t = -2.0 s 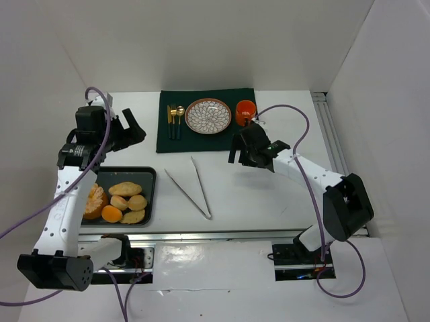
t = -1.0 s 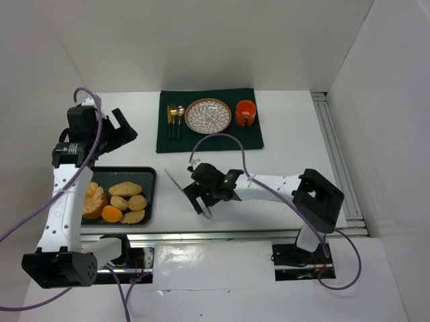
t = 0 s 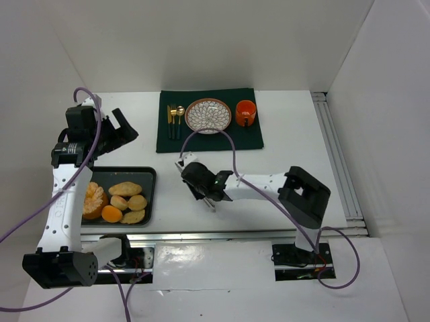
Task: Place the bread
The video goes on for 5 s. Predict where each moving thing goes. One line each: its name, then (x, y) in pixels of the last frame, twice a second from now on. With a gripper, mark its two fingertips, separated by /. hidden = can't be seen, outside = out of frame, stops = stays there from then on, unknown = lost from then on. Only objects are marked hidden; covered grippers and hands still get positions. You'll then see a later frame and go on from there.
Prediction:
metal tongs: (196, 184) (179, 180) (168, 185) (154, 184) (157, 180) (167, 157) (199, 133) (218, 128) (209, 129) (165, 181) (165, 205)
long bread loaf: (125, 189) (125, 189) (125, 189) (125, 189) (127, 179) (134, 150) (176, 122) (209, 118) stops
robot's left gripper: (115, 143)/(136, 133) (95, 139)/(118, 126) (85, 145)/(106, 129) (88, 144)/(109, 128) (91, 143)/(112, 128) (89, 143)/(110, 128) (88, 141)/(109, 126) (91, 141)/(111, 126) (85, 136)/(106, 122) (79, 135)/(101, 120) (80, 138)/(102, 123)
robot's right gripper: (195, 191)/(199, 188) (178, 183)/(182, 180) (169, 191)/(174, 187) (155, 190)/(165, 183) (157, 193)/(162, 189) (162, 171)/(167, 167) (207, 131)/(212, 129) (217, 134)/(229, 132) (206, 131)/(219, 128) (159, 194)/(169, 184) (167, 212)/(173, 204)

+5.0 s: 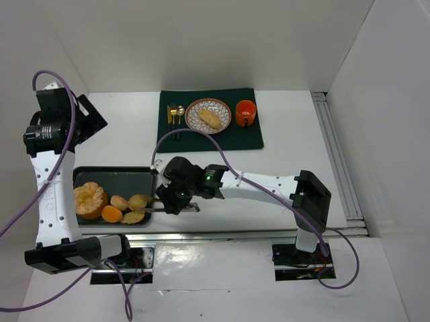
metal tongs: (165, 205) (166, 206) (163, 204) (166, 181) (190, 137) (208, 121) (205, 115) (205, 115) (197, 148) (175, 200) (171, 209)
round bread bun: (137, 203) (137, 203) (138, 201) (143, 176) (173, 126) (197, 112) (197, 115) (197, 119) stops
robot's right gripper: (166, 212)/(173, 203) (168, 213)/(176, 203) (165, 211)/(172, 203) (161, 200)/(165, 195) (201, 125)/(206, 123) (206, 127)/(211, 126) (202, 123)/(211, 121) (202, 117)/(212, 115) (191, 149)/(200, 145) (170, 210)/(175, 198) (172, 215)/(177, 203)

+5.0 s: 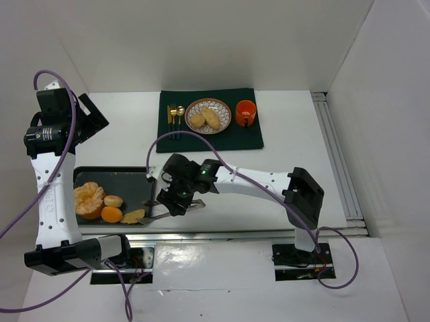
metal tongs: (171, 209) (166, 208) (161, 206) (173, 170) (210, 128) (228, 120) (229, 117) (205, 119) (197, 156) (213, 181) (215, 185)
flat bread slice: (133, 217) (130, 216) (124, 215) (135, 167) (187, 109) (213, 99) (214, 107) stops
robot's left gripper: (82, 136)/(104, 121) (82, 136)/(104, 121) (82, 136)/(104, 121) (82, 136)/(104, 121) (82, 136)/(104, 121) (85, 136)/(107, 122) (87, 136)/(109, 122) (87, 137)/(108, 122) (86, 138)/(108, 124) (88, 139)/(109, 125) (90, 142)/(111, 128)
robot's right gripper: (172, 215)/(177, 203) (168, 214)/(173, 202) (164, 208)/(166, 204) (173, 183)/(175, 180) (218, 125)/(222, 125) (231, 119)/(235, 120) (225, 120)/(235, 120) (205, 117)/(218, 115) (189, 162)/(201, 157) (210, 186)/(221, 181) (206, 166)/(229, 161)

